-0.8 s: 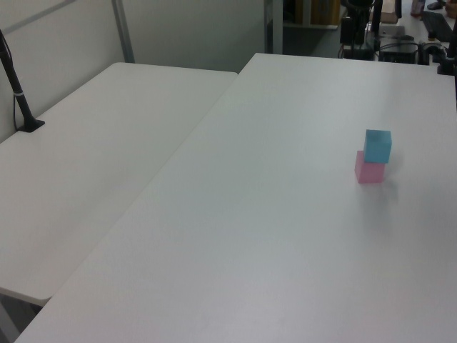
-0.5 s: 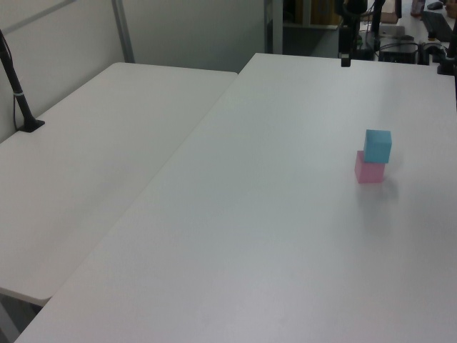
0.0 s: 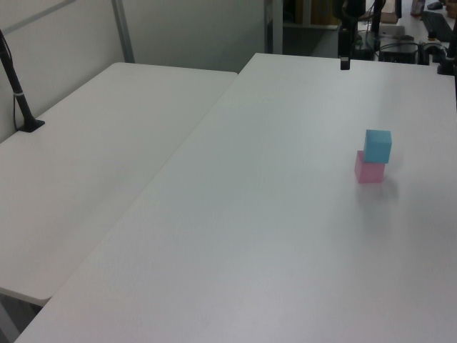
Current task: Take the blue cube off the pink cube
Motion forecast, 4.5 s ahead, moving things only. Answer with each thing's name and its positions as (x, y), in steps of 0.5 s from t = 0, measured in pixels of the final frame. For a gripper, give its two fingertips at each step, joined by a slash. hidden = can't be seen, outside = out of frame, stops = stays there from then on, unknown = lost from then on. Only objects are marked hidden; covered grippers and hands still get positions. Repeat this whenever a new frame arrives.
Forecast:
blue cube: (378, 146) (378, 146) (378, 147) (378, 147) (374, 140) (361, 142) (322, 168) (281, 214) (272, 225) (272, 225)
gripper: (351, 55)/(346, 70) (369, 66)/(367, 82) (381, 104)/(384, 122) (376, 129)/(381, 149) (375, 135)/(378, 148) (361, 130)/(363, 141) (326, 159)/(324, 172) (278, 209)/(275, 224) (274, 216)/(271, 235) (277, 161)/(269, 183)

